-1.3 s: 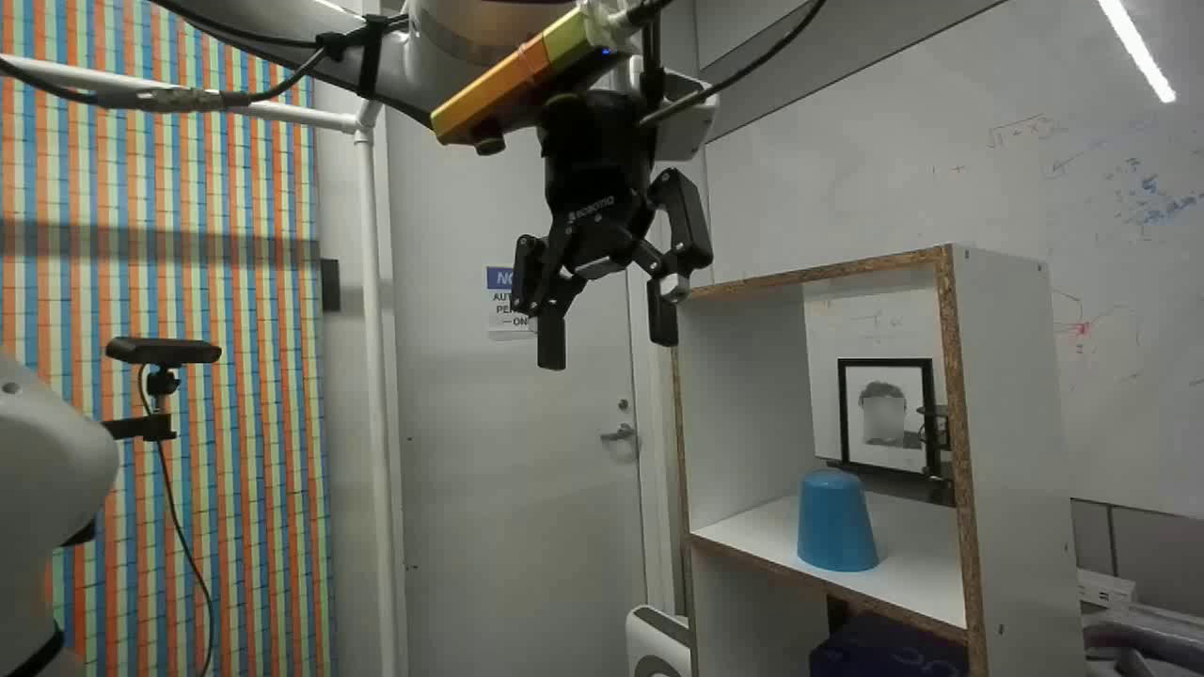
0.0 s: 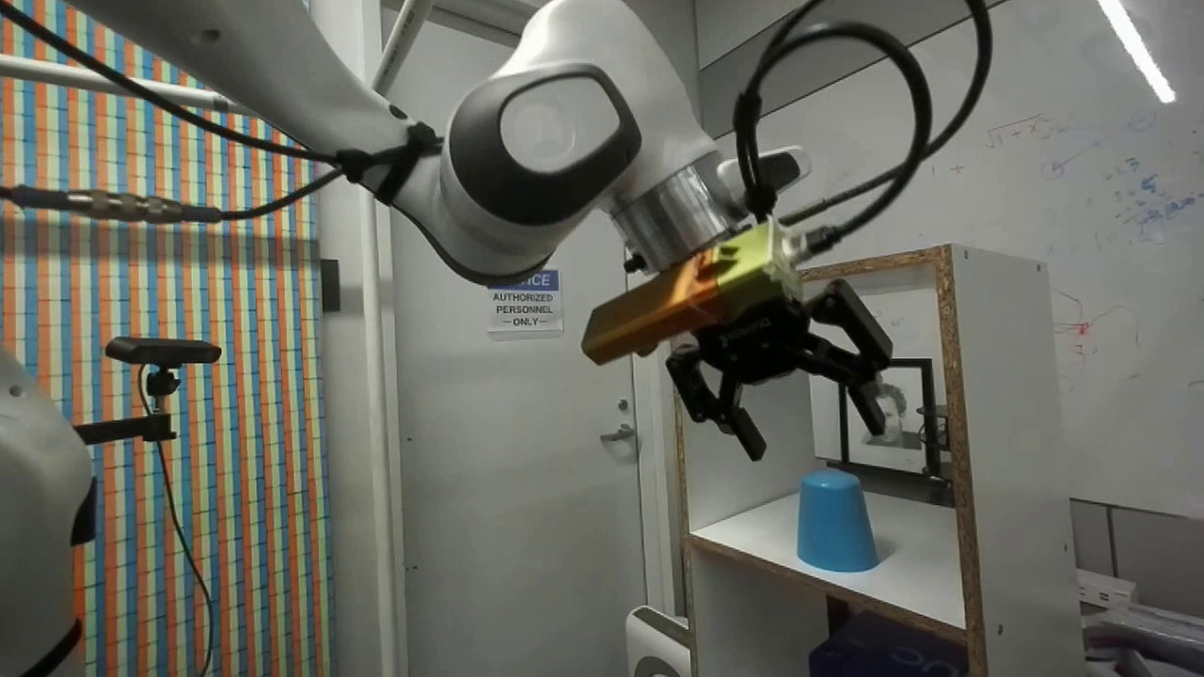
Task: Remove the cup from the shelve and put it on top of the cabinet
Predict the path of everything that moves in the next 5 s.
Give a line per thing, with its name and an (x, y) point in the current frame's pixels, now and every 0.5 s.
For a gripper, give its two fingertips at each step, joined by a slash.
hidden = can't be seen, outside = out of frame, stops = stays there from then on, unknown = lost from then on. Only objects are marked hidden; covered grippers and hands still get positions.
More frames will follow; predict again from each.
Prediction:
blue plastic cup: (835, 521) (835, 521) (835, 521) (836, 521) (838, 519) (843, 517) (854, 519) (821, 522) (772, 536) (771, 486) (748, 236)
gripper: (874, 429)/(764, 453) (840, 487)/(745, 481) (883, 510)/(780, 499) (894, 513)/(794, 501) (905, 504)/(811, 494) (872, 500)/(787, 488) (881, 500)/(818, 493) (849, 504)/(787, 493) (797, 520)/(736, 503) (818, 476)/(744, 472) (774, 207)/(699, 246)

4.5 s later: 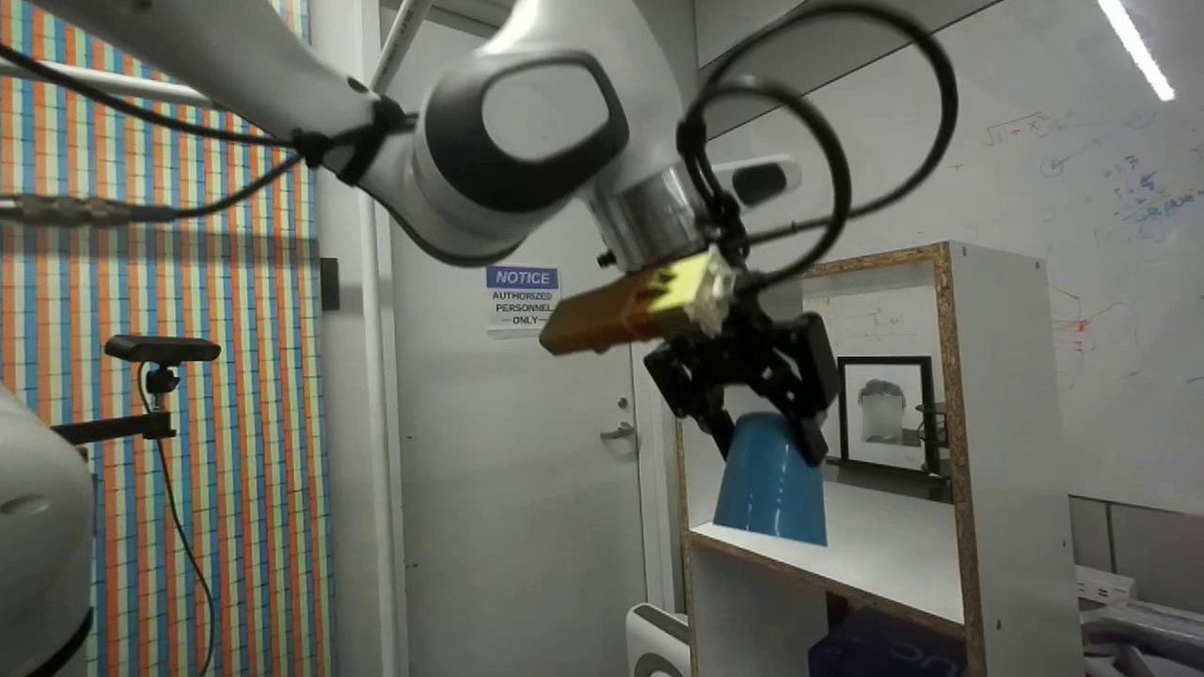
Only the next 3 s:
blue plastic cup: (771, 481) (747, 219) (819, 127) (858, 147) (867, 198) (873, 216) (873, 216)
gripper: (814, 464)/(740, 462) (777, 184)/(702, 227) (849, 5)/(770, 75) (899, 128)/(826, 157) (902, 168)/(828, 187) (923, 165)/(824, 191) (824, 296)/(731, 298)

